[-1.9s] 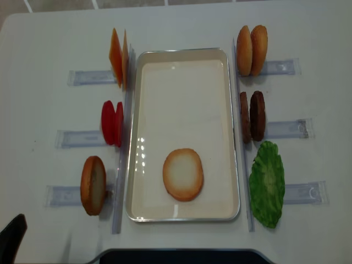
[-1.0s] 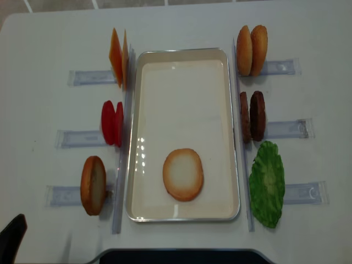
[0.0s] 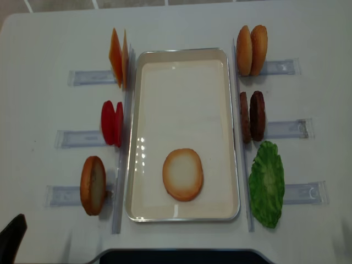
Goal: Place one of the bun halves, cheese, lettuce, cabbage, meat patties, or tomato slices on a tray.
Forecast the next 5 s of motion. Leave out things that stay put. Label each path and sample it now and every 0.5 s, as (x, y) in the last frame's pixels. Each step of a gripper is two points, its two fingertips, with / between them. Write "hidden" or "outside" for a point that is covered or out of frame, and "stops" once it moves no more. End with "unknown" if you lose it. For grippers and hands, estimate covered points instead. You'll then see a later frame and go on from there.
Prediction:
green lettuce leaf: (267, 182) (267, 182) (267, 182) (267, 182) (267, 182) (267, 182) (267, 182) (266, 182) (252, 177) (215, 166) (184, 165)
right gripper: outside outside (340, 152)/(347, 148) (299, 163)/(313, 167) (260, 167)/(277, 175) (251, 163)/(270, 172) (246, 162)/(265, 170) (244, 163)/(257, 167) (235, 158)/(241, 159) (210, 153)/(215, 154) (186, 155)/(190, 156)

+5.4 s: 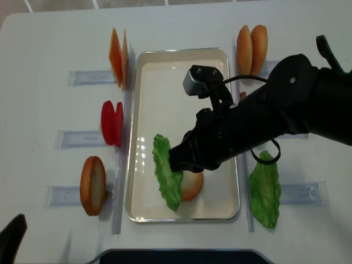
green lettuce leaf: (168, 172) (167, 168) (168, 167) (170, 167) (173, 169) (178, 171) (183, 173) stops
right gripper: (170, 160)/(174, 161) (169, 155)/(173, 156) (171, 154)/(174, 154) (173, 153)/(176, 152) (179, 154)/(182, 152) (185, 154)/(189, 154) (186, 157)/(195, 154) (197, 151)/(209, 147) (247, 128)/(259, 124) (308, 114)/(313, 103) (342, 123)/(340, 106)

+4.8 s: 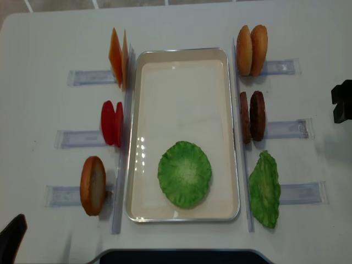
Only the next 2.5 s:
left gripper: (21, 215)/(25, 224) (21, 215)/(25, 224) (16, 215)/(21, 223) (10, 213)/(15, 222) (4, 212)/(9, 221) (2, 212)/(7, 221)
right gripper: (335, 114)/(334, 96) (348, 133)/(345, 116) outside outside outside outside

